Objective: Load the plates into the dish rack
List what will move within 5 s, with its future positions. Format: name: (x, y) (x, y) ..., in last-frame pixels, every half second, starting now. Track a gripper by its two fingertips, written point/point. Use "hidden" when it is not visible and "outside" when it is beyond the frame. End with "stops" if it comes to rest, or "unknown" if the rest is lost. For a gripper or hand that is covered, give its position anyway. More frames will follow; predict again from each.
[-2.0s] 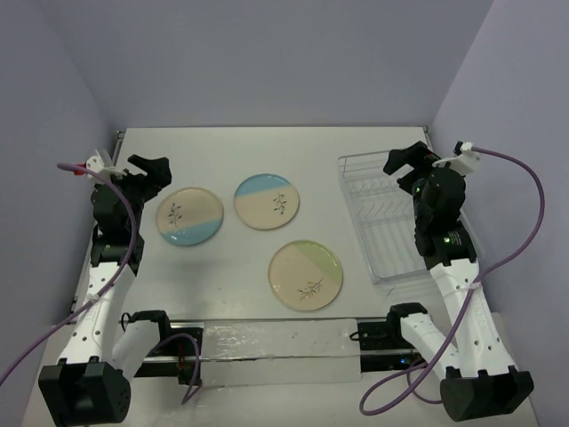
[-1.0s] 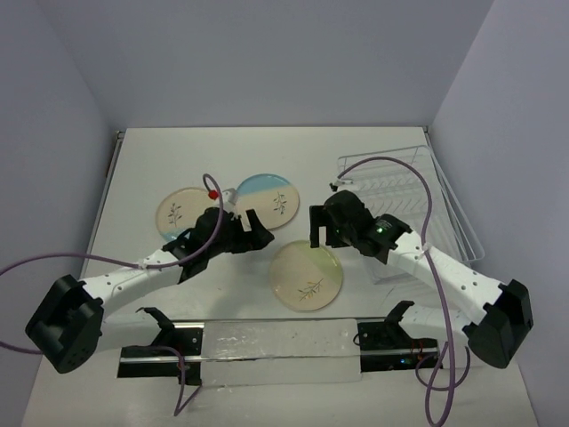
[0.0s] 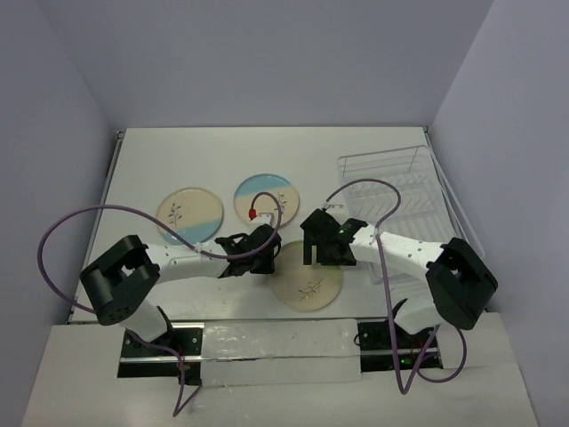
green and cream plate: (306, 276) (305, 275) (302, 273) (298, 272) (292, 267) (285, 262) (287, 254) (313, 182) (373, 122) (428, 137) (438, 161)
robot's left gripper: (267, 265)/(273, 266) (267, 265)/(267, 265) (262, 267)/(262, 267) (260, 267)/(260, 267) (256, 267)/(256, 267) (255, 269)/(255, 269) (254, 270)/(254, 270) (236, 179)/(264, 171) (201, 157)/(228, 146) (194, 177)/(221, 165) (193, 186)/(220, 175)
robot's right gripper: (312, 260)/(342, 261) (315, 262)/(344, 265) (308, 266)/(337, 269) (311, 269)/(331, 270) (309, 258)/(323, 258) (286, 250)/(295, 251) (289, 250)/(293, 251) (314, 189)/(318, 189) (377, 111)/(382, 110) (434, 140)/(439, 138) (433, 156)/(438, 155)

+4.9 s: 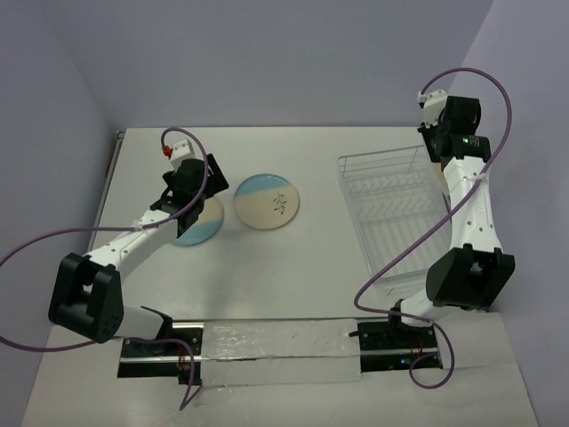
green and cream plate: (440, 158) (427, 170) (423, 176) (421, 179) stops
robot's left gripper: (193, 186)/(220, 175) (192, 188)/(219, 176) (191, 191)/(218, 179) (189, 193)/(216, 181) (187, 188)/(214, 174) (189, 183)/(215, 170) (195, 183)/(221, 171) (207, 194)/(232, 180) (223, 206)/(247, 196) (233, 210)/(242, 206) (237, 206)/(237, 206)
robot's right gripper: (438, 151)/(443, 149) (429, 161)/(433, 160) (423, 168)/(428, 168) (422, 170)/(426, 169) (420, 173)/(426, 171) (411, 167)/(442, 162) (402, 131)/(438, 125) (295, 134)/(323, 128) (277, 178)/(304, 176) (277, 184)/(303, 184) (273, 191)/(298, 192)

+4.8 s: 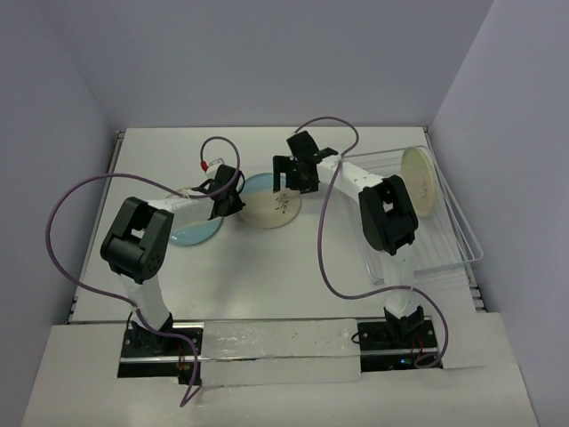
blue and cream plate: (269, 200) (271, 200) (272, 199) (272, 199) (271, 199) (268, 195) (265, 190) (267, 188) (298, 164) (385, 117) (403, 141)
robot's left gripper: (236, 208)/(237, 207) (238, 206)/(238, 206) (238, 206)/(238, 206) (239, 205)/(239, 205) (239, 205)/(239, 205) (237, 206)/(237, 206) (238, 206)/(238, 206) (243, 209)/(243, 209) (223, 180)/(248, 170) (195, 193)/(222, 179) (184, 206)/(209, 189)
robot's right gripper: (275, 191)/(301, 192) (274, 192)/(298, 193) (282, 179)/(307, 180) (280, 192)/(305, 194) (277, 196)/(300, 198) (271, 180)/(292, 182) (267, 174)/(284, 176) (269, 186)/(272, 187) (289, 165)/(292, 165) (393, 116)/(398, 114) (399, 143)/(403, 142)

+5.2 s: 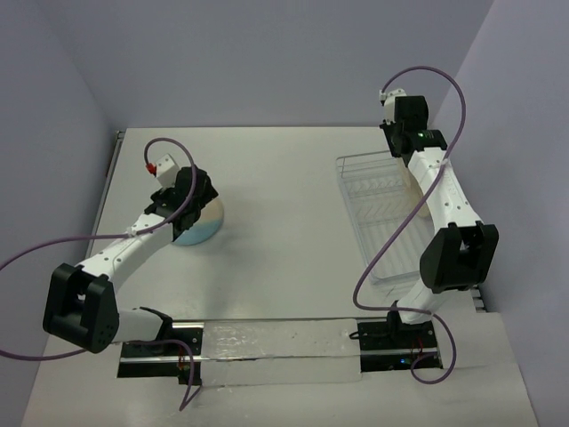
green and cream plate: (419, 181) (419, 181) (423, 181) (427, 181) (429, 181) stops
blue and cream plate: (402, 151) (405, 157) (410, 163) (413, 163) (415, 164) (413, 166) (410, 169) (412, 175) (415, 178) stops
robot's left gripper: (181, 207)/(205, 189) (175, 208)/(199, 189) (174, 211)/(197, 191) (175, 213)/(197, 193) (177, 211)/(200, 191) (177, 210)/(199, 190) (174, 207)/(197, 187) (176, 207)/(199, 187) (174, 205)/(197, 185) (174, 205)/(196, 185) (164, 197)/(185, 176)
robot's right gripper: (402, 146)/(406, 145) (405, 154)/(409, 153) (408, 156)/(412, 156) (413, 156)/(418, 155) (416, 154)/(420, 153) (414, 156)/(419, 155) (408, 164)/(412, 163) (401, 166)/(422, 166) (410, 160)/(436, 161) (423, 149)/(454, 152) (432, 119)/(465, 129)

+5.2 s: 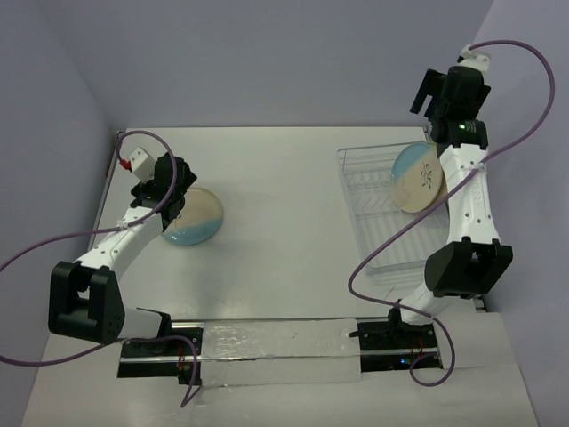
blue and cream plate: (189, 216) (189, 216) (192, 211) (199, 201) (225, 199) (254, 210) (255, 210) (255, 210) (250, 209) (240, 200) (241, 199)
robot's left gripper: (162, 196)/(182, 174) (148, 221)/(163, 196) (154, 243)/(165, 218) (174, 223)/(174, 223) (208, 220)/(208, 220) (223, 222)/(223, 222) (223, 222)/(223, 222) (223, 221)/(223, 221) (219, 222)/(219, 222) (225, 221)/(225, 221) (229, 221)/(229, 221)
robot's right gripper: (422, 101)/(456, 111) (321, 133)/(350, 134) (301, 152)/(329, 153) (306, 156)/(334, 158) (297, 164)/(323, 165) (276, 190)/(300, 192) (262, 199)/(286, 200) (260, 203)/(282, 202) (265, 204)/(279, 204) (242, 187)/(250, 186) (247, 188)/(252, 187)

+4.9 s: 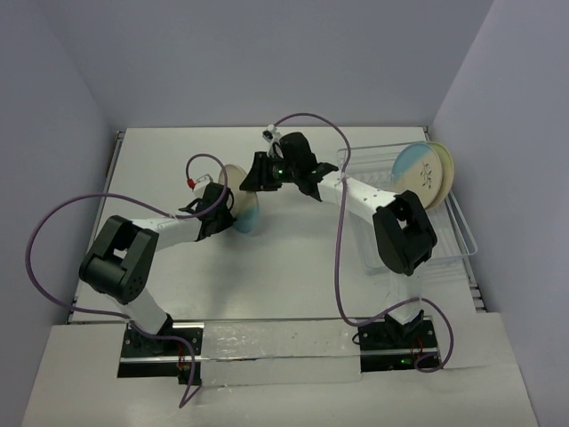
blue and cream plate: (239, 199) (247, 198) (287, 179) (383, 134) (404, 145) (403, 157) (398, 166) (400, 172) (404, 178) stops
robot's left gripper: (229, 221)/(229, 221) (228, 222)/(231, 220) (207, 189)/(231, 174) (183, 192)/(206, 174) (181, 200)/(204, 182) (183, 198)/(207, 181) (183, 199)/(206, 182) (179, 197)/(202, 179) (173, 196)/(196, 177) (172, 195)/(196, 177) (179, 185)/(203, 168)
robot's right gripper: (240, 188)/(247, 188) (258, 187)/(262, 187) (287, 155)/(292, 154) (398, 110)/(404, 109) (413, 133)/(418, 132) (408, 142)/(413, 140) (400, 152)/(405, 151) (404, 157)/(408, 156) (413, 160)/(427, 156) (411, 154)/(438, 149) (398, 108)/(433, 113)

